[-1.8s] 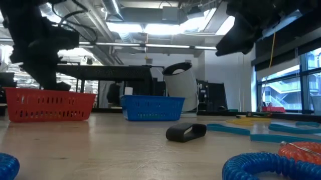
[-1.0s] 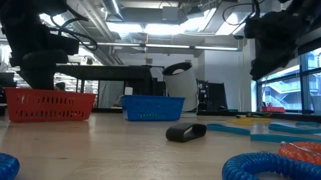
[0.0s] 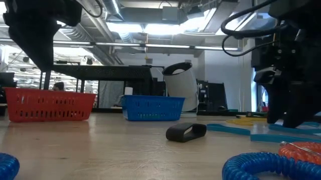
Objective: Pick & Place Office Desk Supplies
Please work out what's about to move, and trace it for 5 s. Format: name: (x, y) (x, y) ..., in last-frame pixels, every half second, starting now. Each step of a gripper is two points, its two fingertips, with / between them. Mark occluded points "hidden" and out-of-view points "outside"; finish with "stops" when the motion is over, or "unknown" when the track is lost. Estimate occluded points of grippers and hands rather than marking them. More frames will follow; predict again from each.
teal rubber band: (295, 129) (295, 129) (289, 122) (229, 31) (209, 19) (200, 17) (197, 21) (193, 17) (136, 58) (63, 80) hidden
robot's left gripper: (47, 72)/(51, 71) (51, 71)/(55, 70) (72, 62)/(76, 60) (130, 19)/(135, 11) (174, 2)/outside (191, 21)/(204, 9) (200, 15)/(200, 15) (198, 19)/(198, 18) (141, 53)/(141, 53) (60, 83)/(60, 83) (41, 102)/(42, 103)
robot's right gripper: (285, 133)/(270, 126) (282, 132)/(277, 131) (266, 114)/(266, 114) (215, 27)/(215, 27) outside (192, 4)/(192, 4) (192, 0)/(192, 0) outside outside/(198, 9) (211, 12)/(202, 22) (212, 15)/(202, 25)

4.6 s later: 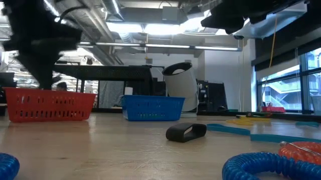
black rubber band: (186, 132) (186, 132) (186, 132) (187, 132) (189, 132) (191, 132) (187, 106) (180, 73) (174, 41) (125, 56) (76, 71)
robot's left gripper: (49, 90)/(49, 90) (41, 102)/(43, 103) (55, 84)/(59, 86) (126, 60)/(131, 54) (165, 79)/(172, 71) (179, 124)/(184, 125) (188, 135)/(194, 133) (191, 135)/(191, 135) (175, 39)/(175, 39) outside (80, 73)/(80, 73)
robot's right gripper: (212, 14)/(202, 24) (212, 15)/(203, 25) (213, 17)/(203, 28) (225, 79)/(221, 83) (221, 91)/(216, 94) (215, 103)/(212, 104) (216, 103)/(212, 104) (216, 103)/(212, 104) (217, 104)/(212, 105) (216, 103)/(212, 104) (214, 101)/(210, 103)

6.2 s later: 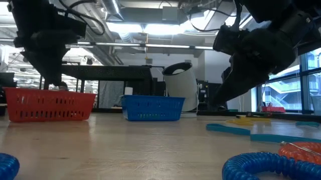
teal rubber band: (228, 129) (226, 130) (224, 130) (208, 96) (184, 39) (175, 31) (173, 32) (169, 37) (157, 44) (126, 59) (69, 69)
robot's left gripper: (54, 83)/(59, 85) (66, 70)/(71, 70) (84, 51)/(89, 46) (109, 23)/(112, 16) (132, 15)/(137, 4) (155, 19)/(163, 10) (169, 30)/(177, 22) (171, 31)/(171, 30) (170, 32)/(170, 32) (139, 51)/(139, 51) (73, 72)/(73, 72)
robot's right gripper: (214, 103)/(211, 106) (212, 128)/(208, 125) (213, 132)/(212, 131) (200, 104)/(200, 104) (174, 30)/(174, 30) (170, 18)/(170, 18) (170, 18)/(170, 18) (170, 16)/(170, 16) (170, 13)/(169, 16) outside outside/(195, 5)

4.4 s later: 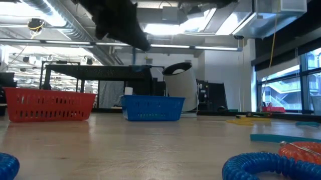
teal rubber band: (140, 57) (69, 69) hidden hidden hidden hidden hidden hidden hidden hidden hidden
robot's left gripper: (149, 49)/(149, 49) (80, 68)/(81, 68) (57, 87)/(57, 87) (53, 86)/(58, 88) (78, 67)/(84, 67) (95, 43)/(101, 39) (101, 31)/(106, 24) (102, 31)/(106, 24) (117, 17)/(122, 11) (150, 12)/(154, 3) outside
robot's right gripper: outside outside/(195, 6) outside/(195, 6) outside/(196, 7) (243, 51)/(235, 58) (320, 90)/(308, 98) outside outside (269, 79)/(268, 79) outside outside

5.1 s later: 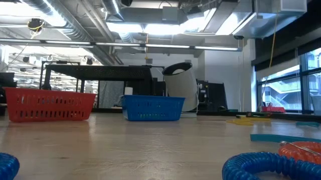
black rubber band: hidden hidden hidden hidden (177, 16) (84, 61) (68, 73) (51, 87) hidden hidden hidden
robot's left gripper: outside outside outside outside (176, 21)/(176, 21) (82, 74)/(82, 74) (40, 96)/(40, 96) (40, 96)/(42, 99) (45, 83)/(48, 87) (56, 63)/(60, 66) (73, 48)/(77, 48)
robot's right gripper: outside outside outside outside outside outside/(237, 6) (282, 55)/(278, 61) outside outside outside outside

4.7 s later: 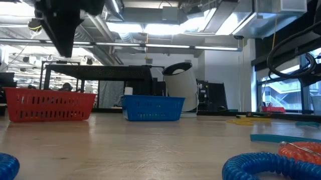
black rubber band: hidden hidden hidden hidden hidden hidden hidden (201, 7) (189, 21) (133, 58) (95, 73)
robot's left gripper: (64, 56)/(68, 57) (84, 44)/(88, 43) (122, 24)/(126, 19) (174, 2)/outside outside outside outside (208, 9)/(208, 8) (207, 21)/(207, 21) (114, 72)/(114, 72) (70, 81)/(70, 82)
robot's right gripper: outside outside (277, 12)/(275, 14) outside outside outside outside outside/(207, 12) (230, 12)/(221, 26) (231, 28)/(225, 38) (230, 28)/(224, 38)

